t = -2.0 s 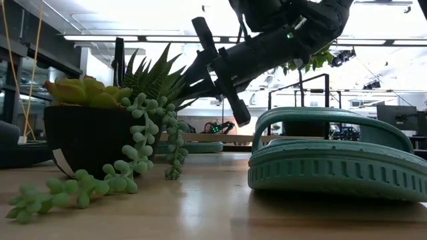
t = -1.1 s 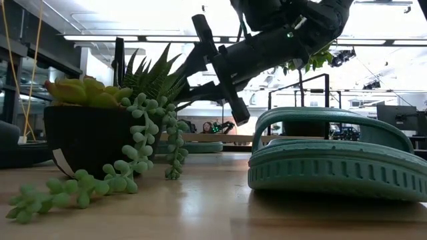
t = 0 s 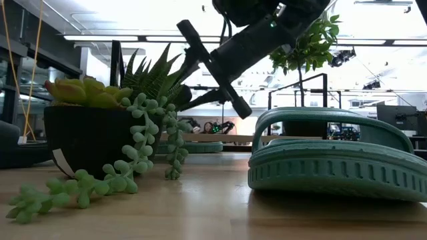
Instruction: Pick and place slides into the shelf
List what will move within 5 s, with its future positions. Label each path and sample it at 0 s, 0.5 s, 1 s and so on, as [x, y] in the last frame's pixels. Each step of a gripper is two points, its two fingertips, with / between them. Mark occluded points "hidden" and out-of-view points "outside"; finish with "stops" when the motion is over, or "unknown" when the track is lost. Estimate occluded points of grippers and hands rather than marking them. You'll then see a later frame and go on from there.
black slide sandal: [159, 109] [159, 109] [160, 112] [160, 113] [159, 113] [159, 116] [159, 118] [159, 120] [157, 120] [148, 120] [148, 120]
robot's right gripper: [169, 94]/[180, 110] [170, 96]/[182, 112] [173, 101]/[186, 117] [175, 101]/[189, 115] [179, 102]/[194, 115] [186, 107]/[201, 118] [182, 105]/[197, 117] [184, 104]/[191, 110] [186, 107]/[191, 111] [175, 108]/[179, 112] [172, 106]/[177, 110]

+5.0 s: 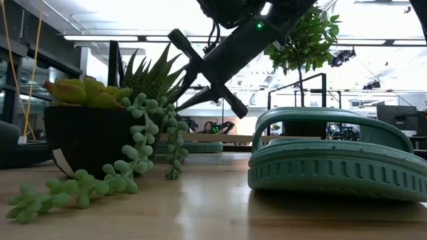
robot's left gripper: outside outside outside outside [82, 4]/outside outside outside outside outside outside outside
robot's right gripper: [172, 106]/[177, 110] [172, 104]/[177, 109] [173, 55]/[176, 60] outside/[206, 0] outside outside/[247, 6] [252, 3]/[253, 9] [251, 6]/[252, 12] [250, 9]/[251, 14] [246, 18]/[249, 23] [246, 21]/[249, 25]

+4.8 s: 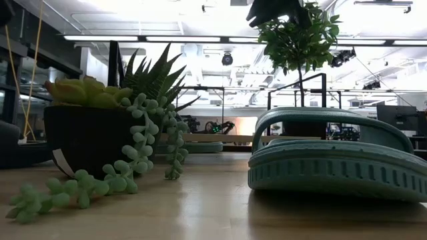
black slide sandal: [12, 149] [12, 149] [14, 148] [16, 148] [17, 147] [20, 147] [16, 147] [12, 113] [22, 53] [85, 14] [136, 0]
robot's left gripper: outside outside outside outside [5, 103]/outside outside outside outside outside outside outside
robot's right gripper: [246, 22]/[249, 26] [246, 20]/[249, 25] [246, 20]/[250, 25] [246, 20]/[250, 25] [246, 21]/[250, 25] [247, 22]/[250, 26] [248, 23]/[251, 27] [249, 24]/[252, 28] [240, 15]/[242, 20] outside outside

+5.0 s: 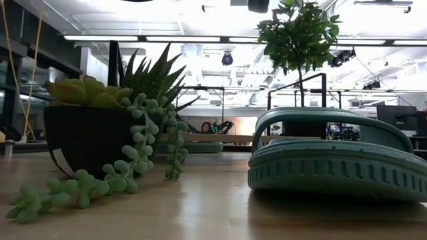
black slide sandal: [136, 0] hidden hidden hidden hidden hidden hidden hidden hidden [213, 9] [204, 26]
robot's right gripper: outside outside outside outside outside outside outside outside outside outside [232, 18]/[232, 18]

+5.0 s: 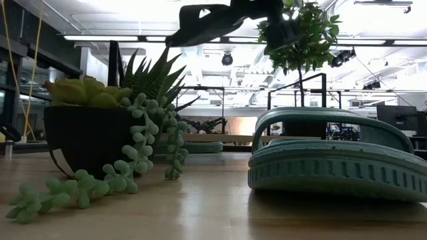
black slide sandal: [204, 26] [200, 33] [194, 49] [194, 66] [196, 80] [196, 94] [196, 106] [197, 107] [198, 109] [198, 113] [197, 117]
robot's right gripper: [232, 18]/[232, 18] [226, 29]/[226, 30] [224, 43]/[224, 44] [221, 57]/[221, 57] [224, 76]/[224, 76] [225, 90]/[225, 91] [224, 95]/[225, 95] [226, 98]/[226, 98] [223, 100]/[227, 104] [214, 98]/[223, 108] [215, 98]/[227, 112]

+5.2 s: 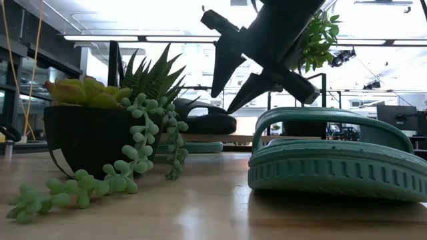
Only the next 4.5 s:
robot's right gripper: [214, 99]/[227, 113] [216, 58]/[229, 74] [218, 72]/[231, 80] [241, 98]/[242, 99] [243, 117]/[243, 117] [238, 119]/[238, 119] [244, 121]/[244, 121] [238, 125]/[238, 125] [233, 128]/[233, 128] [226, 125]/[226, 125]

